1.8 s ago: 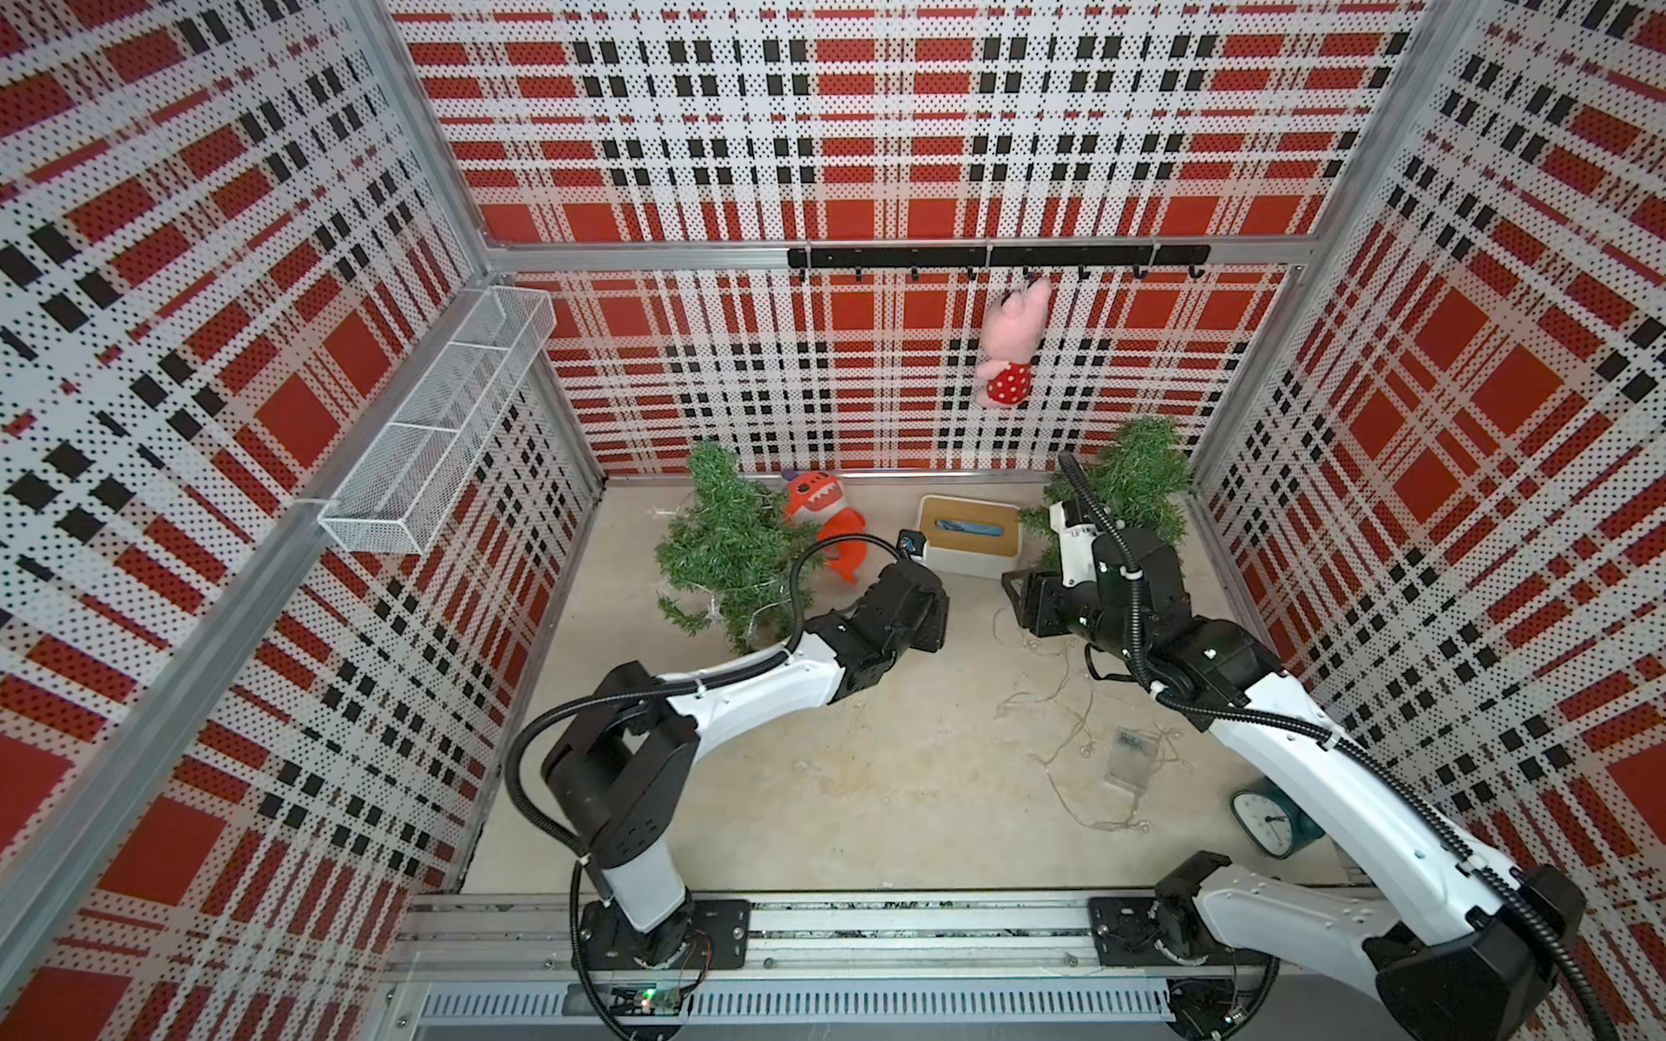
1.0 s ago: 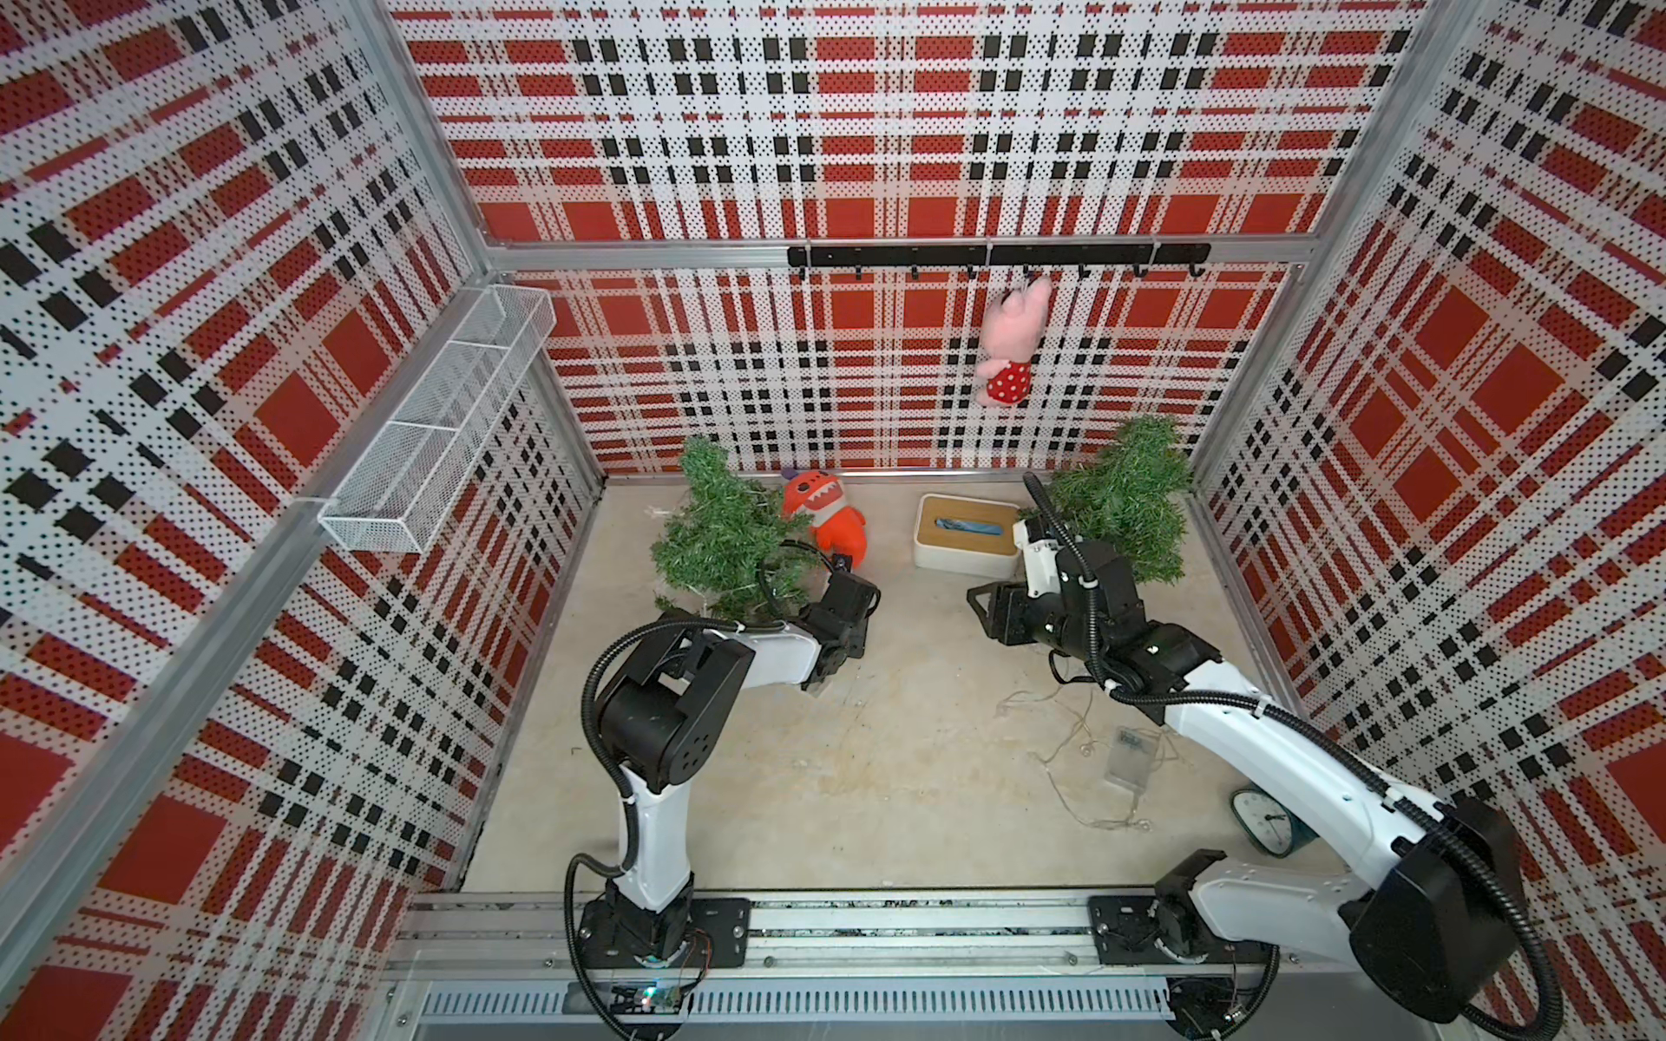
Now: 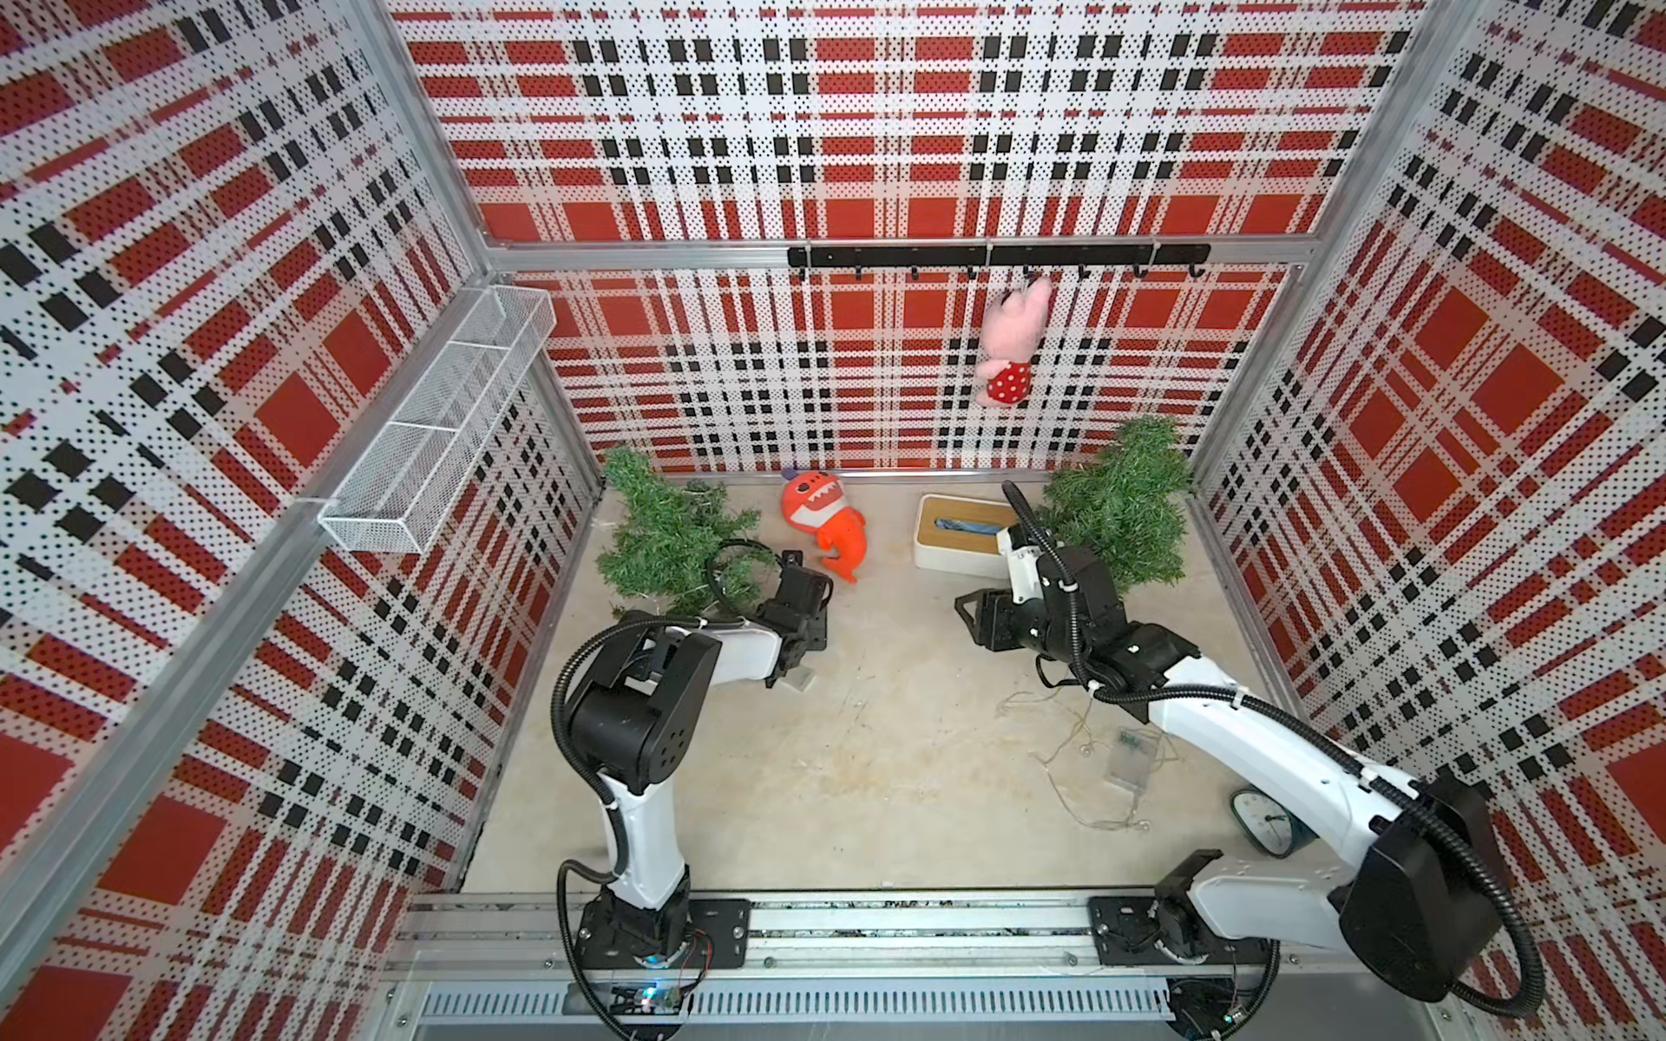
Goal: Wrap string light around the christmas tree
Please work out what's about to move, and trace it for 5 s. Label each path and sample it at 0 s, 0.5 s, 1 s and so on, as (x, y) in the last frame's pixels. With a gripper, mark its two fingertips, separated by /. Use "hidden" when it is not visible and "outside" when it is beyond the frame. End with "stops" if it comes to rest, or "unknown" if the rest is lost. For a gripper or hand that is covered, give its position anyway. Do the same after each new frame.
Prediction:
small green christmas tree: (1119, 507) (1119, 507) (1119, 507) (1119, 507) (1104, 526) (1101, 526) (1093, 526) (1114, 450) (1018, 518) (966, 568) (963, 583)
robot's left gripper: (777, 620)/(813, 619) (766, 622)/(801, 619) (750, 618)/(786, 616) (826, 592)/(863, 595) (937, 596)/(984, 612) (926, 587)/(979, 609) (891, 576)/(940, 590) (898, 576)/(944, 591) (836, 518)/(890, 522) (823, 549)/(875, 553) (838, 560)/(891, 566)
robot's right gripper: (955, 604)/(985, 601) (954, 598)/(984, 595) (955, 597)/(985, 594) (961, 578)/(996, 571) (1123, 477)/(1202, 489) (1108, 435)/(1178, 450) (1116, 438)/(1132, 440) (1143, 355)/(1158, 356) (1019, 424)/(1034, 420) (946, 501)/(957, 496) (930, 523)/(974, 500)

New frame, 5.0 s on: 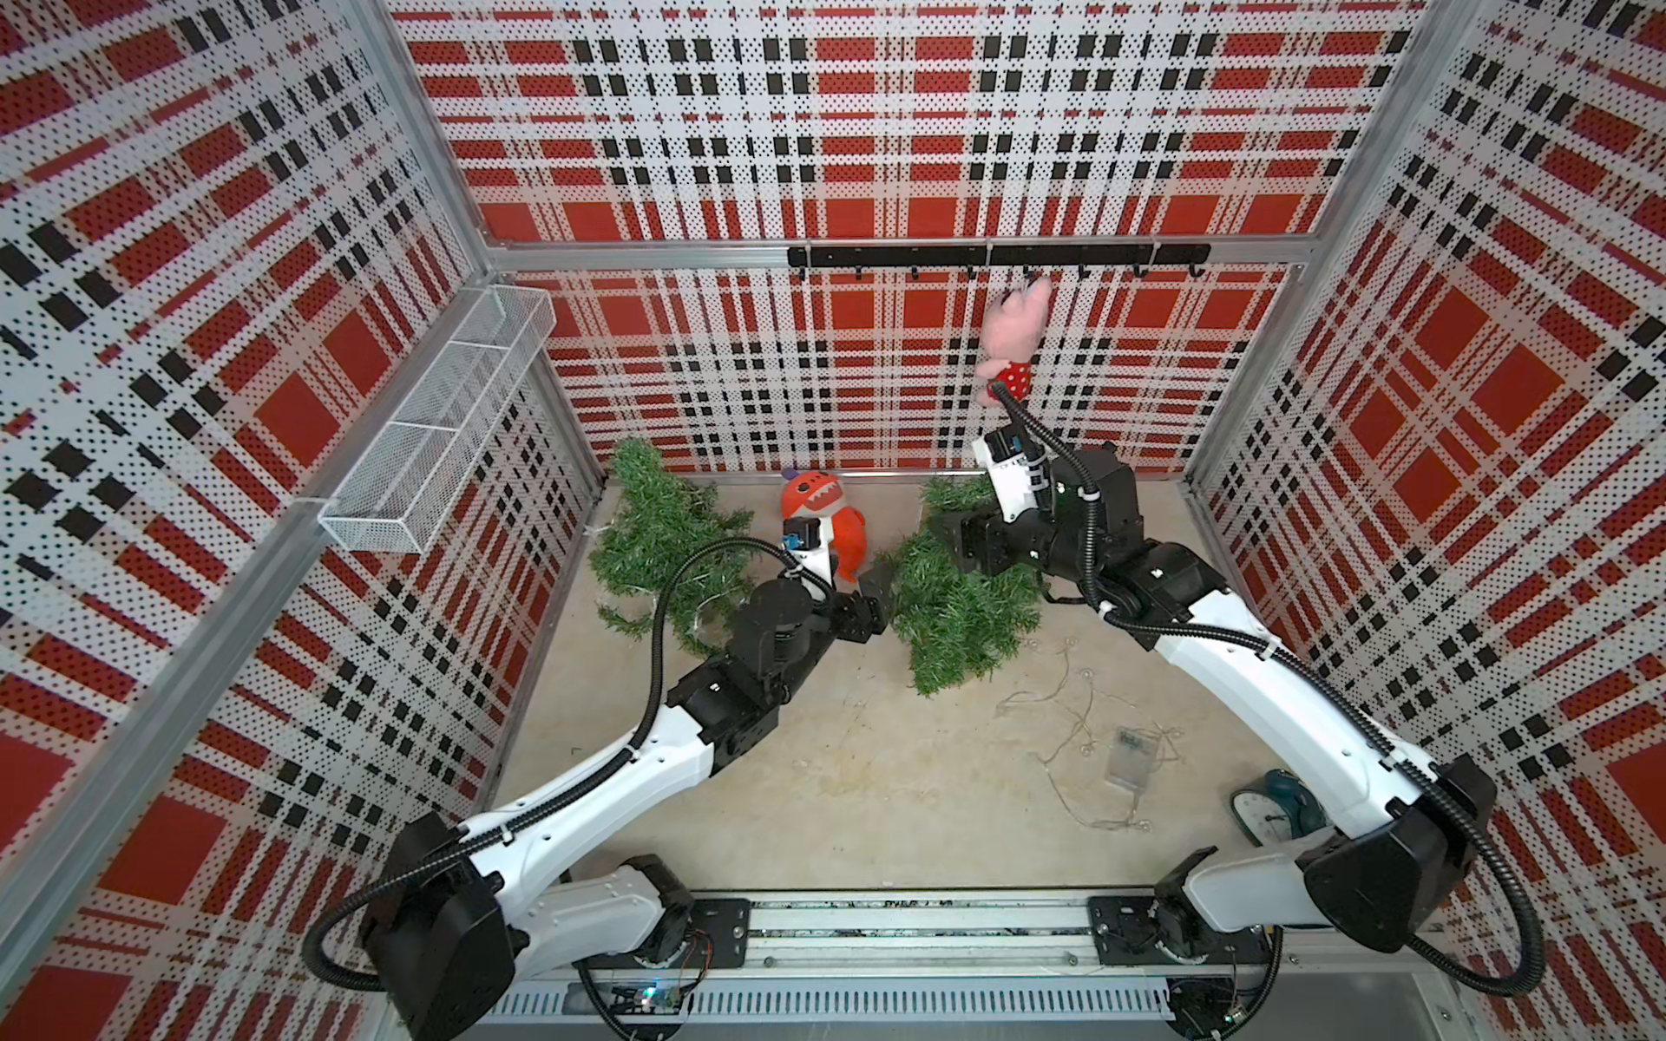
string light with clear battery box: (1088, 726) (1088, 726) (1088, 726) (1088, 726) (1090, 724) (1120, 695) (1122, 663) stops
robot's left gripper: (838, 560)/(891, 566) (859, 564)/(913, 577) (899, 604)/(954, 626) (875, 610)/(928, 626) (883, 613)/(936, 631) (1026, 659)/(1078, 709) (1131, 698)/(1180, 749) (1099, 684)/(1144, 713) (1122, 661)/(1138, 670) (1084, 698)/(1129, 732) (1097, 646)/(1136, 665)
robot's right gripper: (930, 523)/(975, 500) (1049, 528)/(1092, 518) (1057, 617)/(1094, 628) (1011, 629)/(1044, 633) (1045, 616)/(1047, 616) (1157, 479)/(1160, 480) (1179, 453)/(1182, 454) (1176, 439)/(1179, 439) (1179, 445)/(1182, 445) (1168, 454)/(1170, 455) (1170, 455)/(1172, 455)

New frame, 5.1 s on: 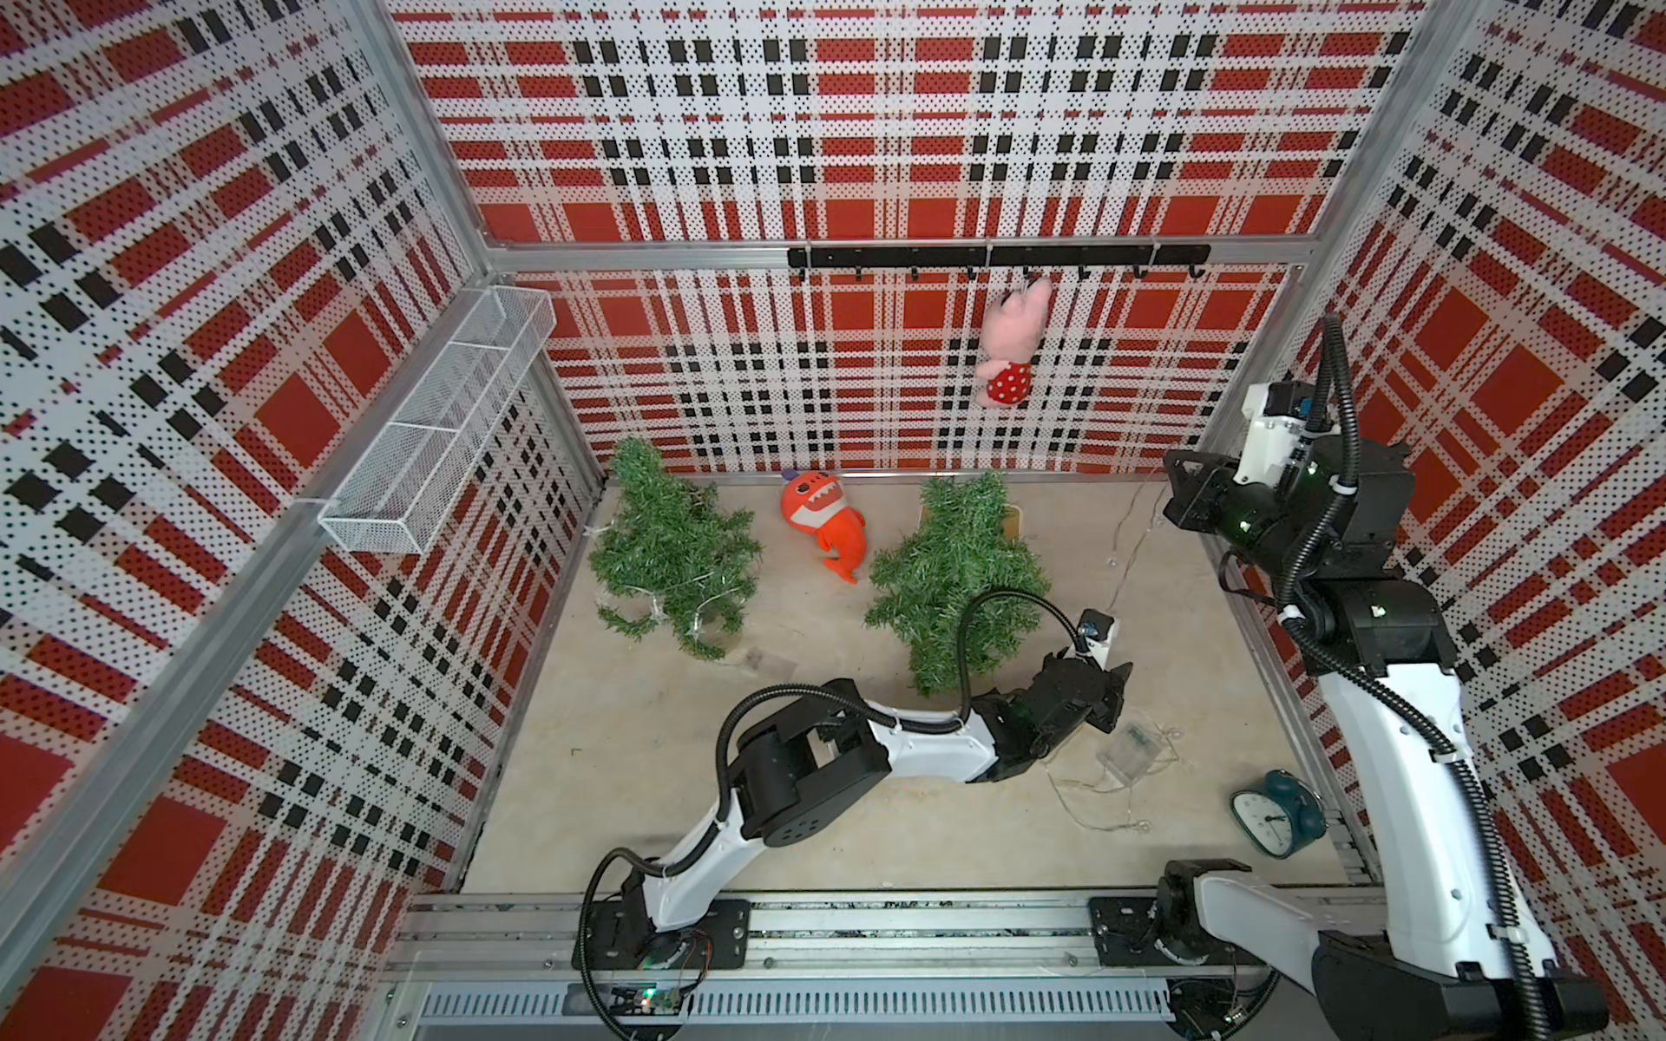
string light with clear battery box: (1119, 669) (1107, 696) (1094, 707) (1094, 707) (1097, 704) (1099, 695) (1108, 668) (1127, 619) (1143, 576) (1145, 560) (1145, 560)
robot's left gripper: (1102, 651)/(1131, 665) (1099, 596)/(1101, 597) (1097, 541)/(1098, 541) (1124, 545)/(1126, 546) (1142, 551)/(1144, 552) (1126, 559)/(1154, 580) (1074, 638)/(1116, 679) (1076, 684)/(1119, 720) (1094, 637)/(1133, 667) (1140, 630)/(1141, 632) (1125, 602)/(1145, 626)
robot's right gripper: (1171, 455)/(1173, 456) (1153, 521)/(1155, 522) (1098, 603)/(1100, 603) (1087, 610)/(1095, 609) (1090, 600)/(1108, 601) (1117, 558)/(1120, 558) (1144, 498)/(1146, 498) (1195, 422)/(1198, 422) (1206, 396)/(1209, 397) stops

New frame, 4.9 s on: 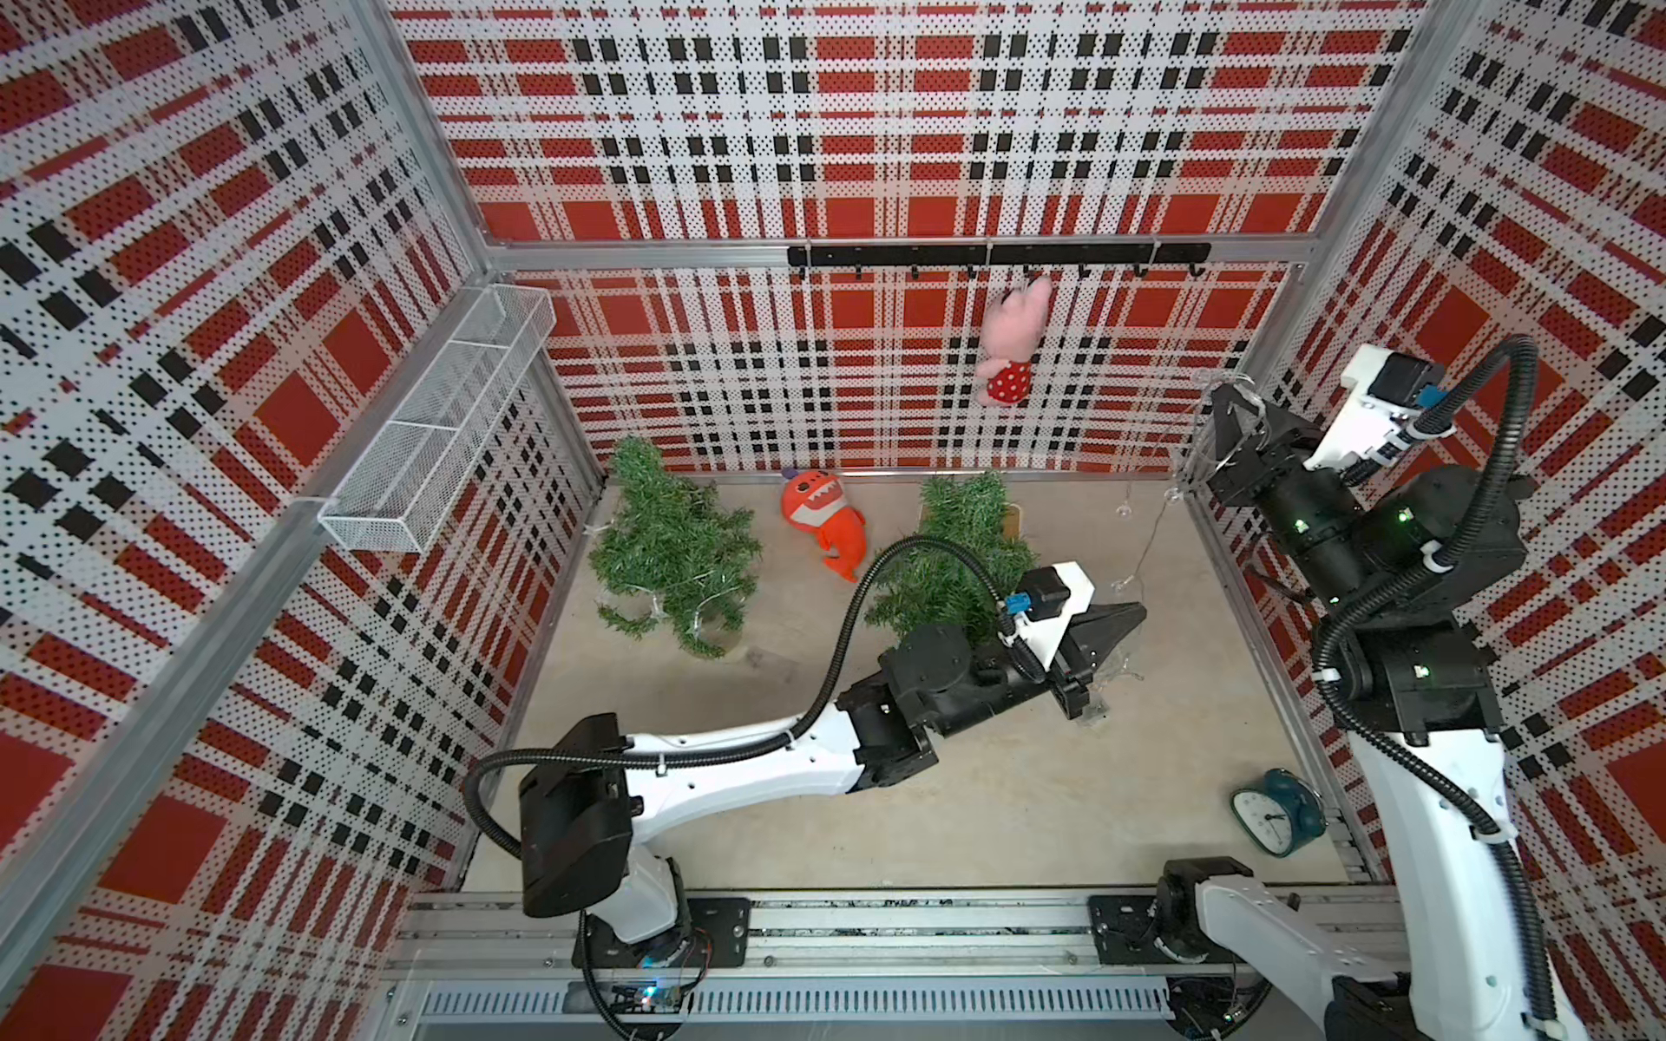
string light with clear battery box: (1145, 560) (1145, 562) (1147, 562) (1144, 561) (1105, 561) (1040, 564) (1003, 544) (960, 486) (991, 482) (1002, 539) (994, 570)
robot's left gripper: (1137, 607)/(1143, 614) (1100, 654)/(1138, 690) (1136, 618)/(1157, 635) (1157, 633)/(1159, 635) (1030, 591)/(1032, 593) (949, 543)/(951, 544) (904, 602)/(906, 603) (861, 463)/(863, 464) (923, 438)/(924, 439) (928, 456)/(968, 470) (847, 543)/(890, 553)
robot's right gripper: (1222, 390)/(1225, 391) (1217, 394)/(1220, 394) (1224, 402)/(1227, 402) (1237, 385)/(1240, 386) (1238, 362)/(1241, 363) (1202, 370)/(1204, 371) (1178, 363)/(1180, 364) (1152, 284)/(1153, 285) (1212, 303)/(1214, 304) (1243, 403)/(1246, 404) (1179, 487)/(1181, 488)

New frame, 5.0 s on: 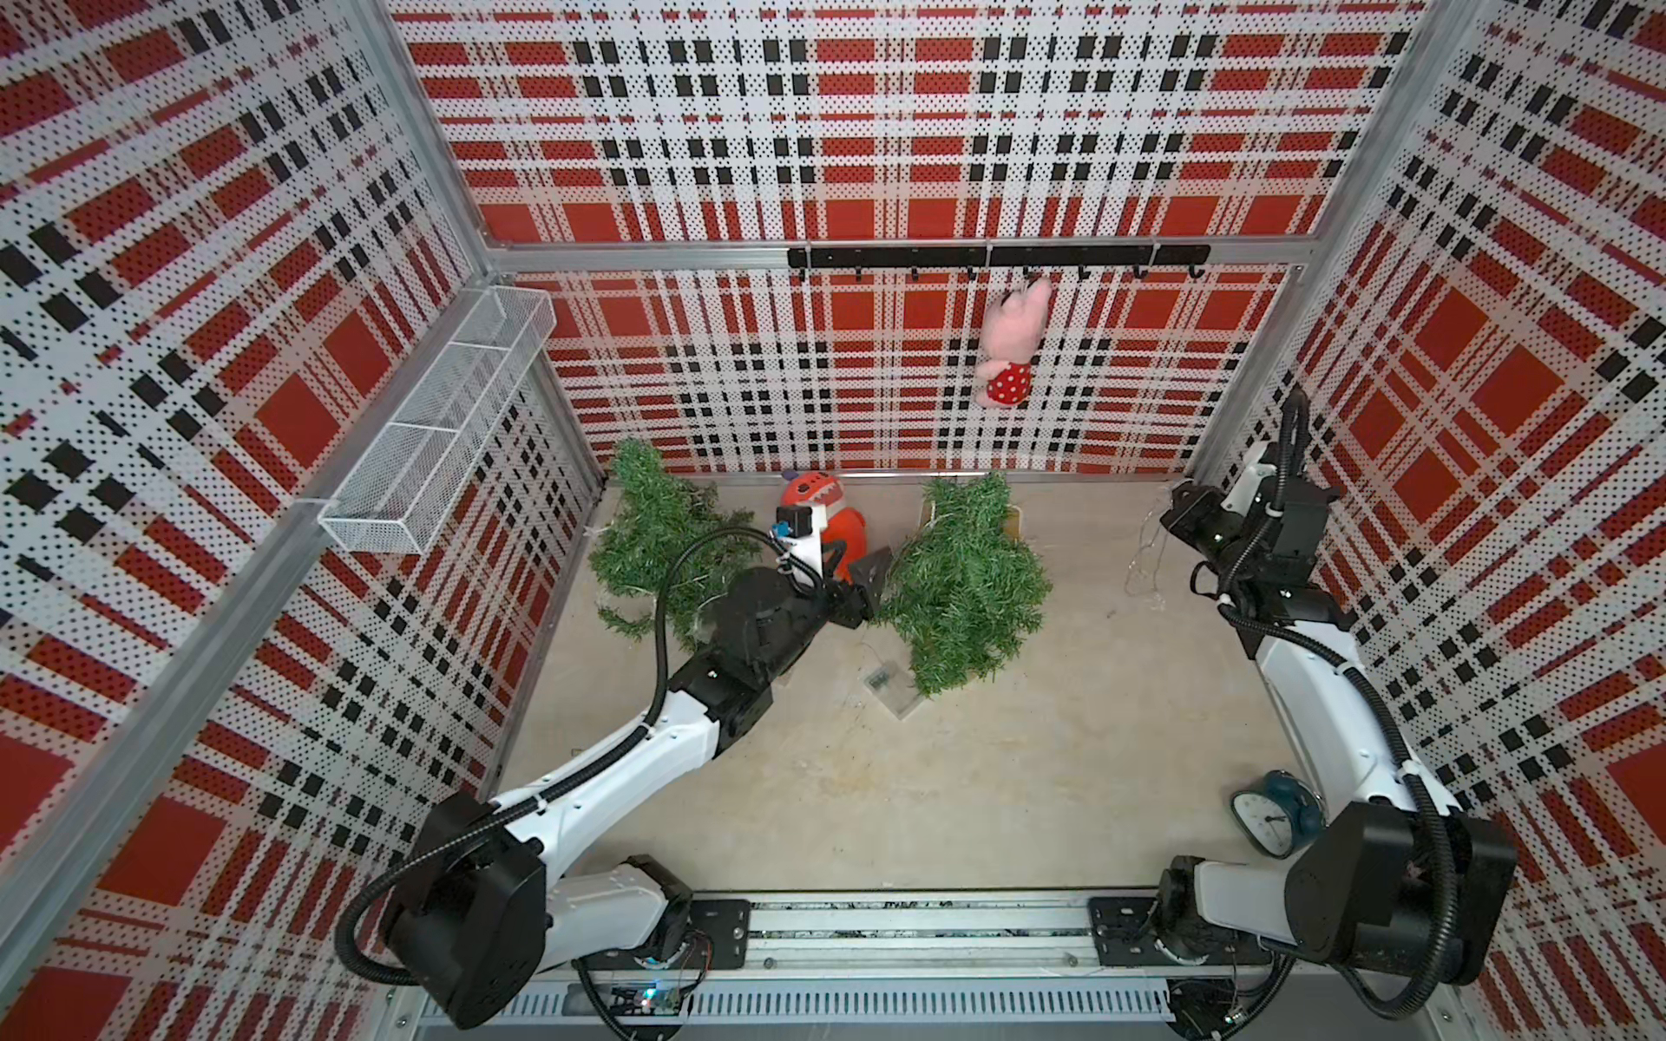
string light with clear battery box: (994, 570) (989, 580) (973, 609) (965, 617) (960, 617) (957, 614) (953, 609) (938, 587) (930, 547) (943, 520) (974, 531)
robot's left gripper: (847, 543)/(890, 553) (842, 621)/(880, 627) (836, 626)/(877, 632) (824, 641)/(866, 647) (853, 631)/(875, 635) (876, 629)/(877, 630) (876, 616)/(877, 616) (847, 592)/(848, 592) (816, 539)/(817, 539) (781, 494)/(782, 494) (855, 533)/(856, 533)
robot's right gripper: (1179, 487)/(1181, 488) (1163, 507)/(1165, 508) (1092, 600)/(1094, 601) (1081, 611)/(1109, 622) (1041, 625)/(1069, 628) (997, 620)/(1023, 619) (995, 588)/(1016, 591) (1028, 575)/(1032, 576) (1087, 490)/(1089, 491) (1153, 394)/(1155, 395) (1202, 448)/(1204, 449)

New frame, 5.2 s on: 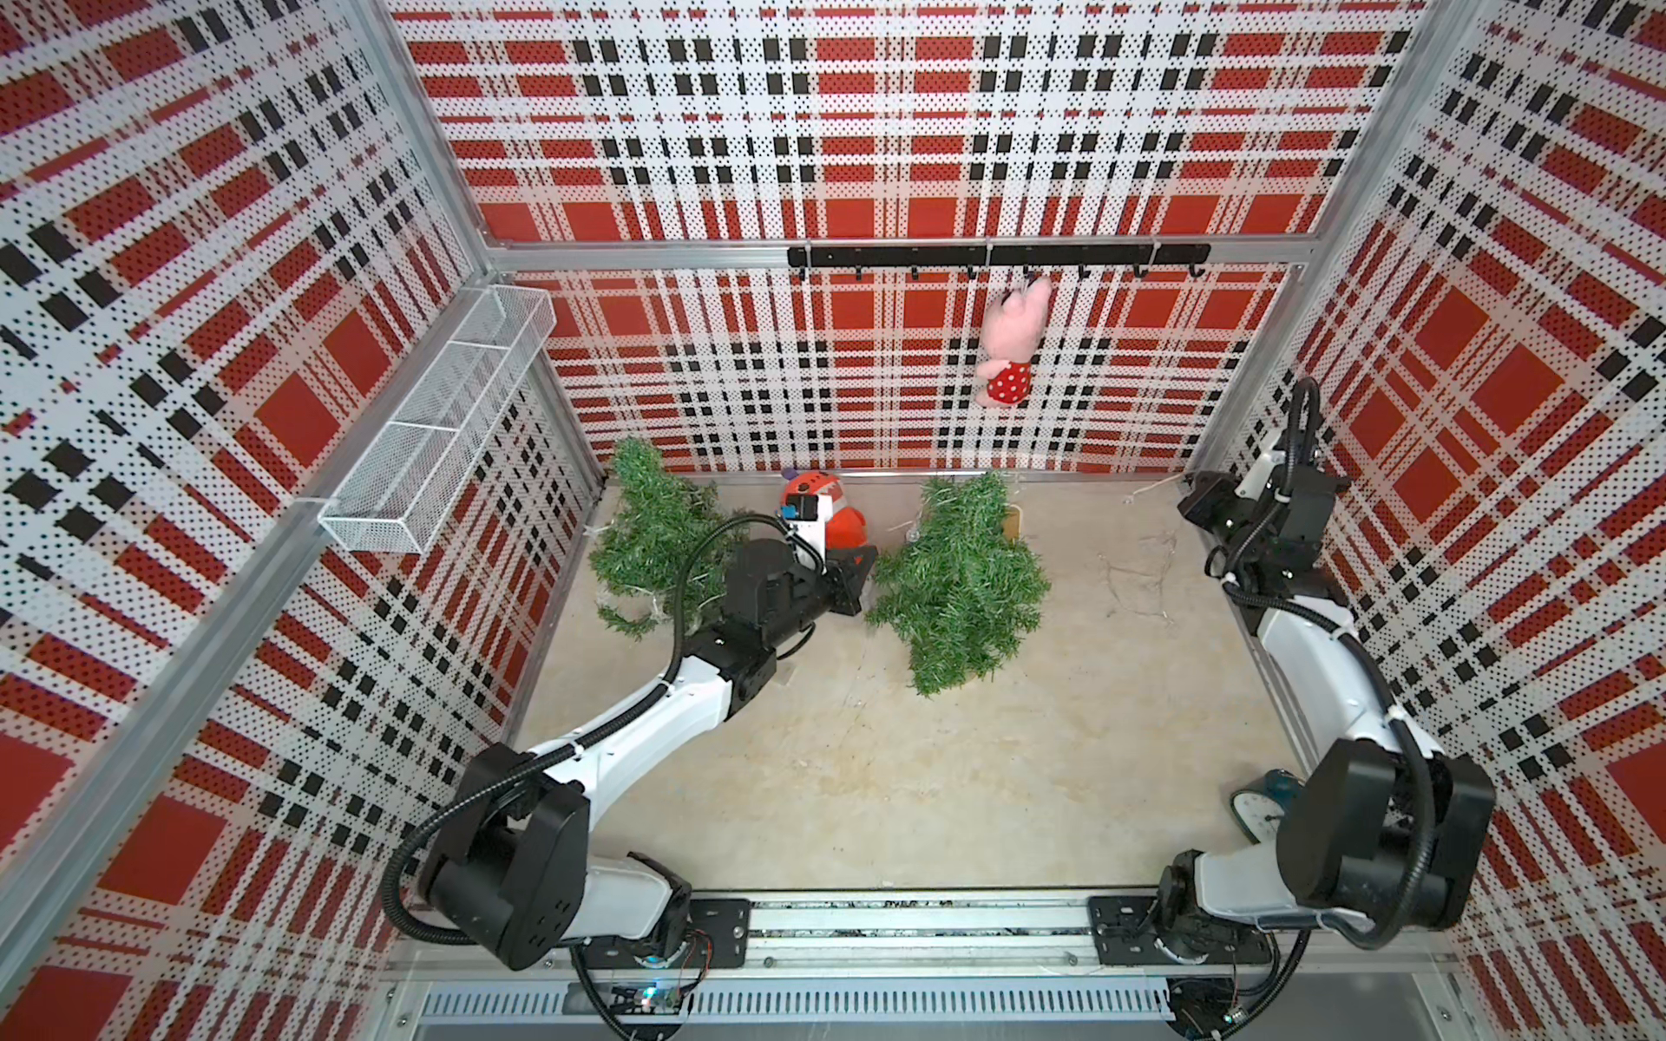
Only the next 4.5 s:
string light with clear battery box: (994, 552) (990, 563) (986, 573) (981, 582) (983, 591) (992, 603) (1004, 617) (1001, 606) stops
robot's left gripper: (876, 554)/(878, 554) (894, 606)/(895, 606) (880, 613)/(881, 614) (903, 634)/(915, 639) (851, 613)/(888, 627) (966, 668)/(1016, 719) (1026, 647)/(1068, 690) (1061, 623)/(1098, 660) (1086, 630)/(1095, 639) (1099, 655)/(1100, 656)
robot's right gripper: (1202, 475)/(1204, 476) (1141, 543)/(1143, 544) (1110, 574)/(1112, 575) (1105, 575)/(1107, 576) (1097, 599)/(1099, 600) (1102, 586)/(1104, 587) (1102, 589)/(1104, 590) (1095, 593)/(1096, 594) stops

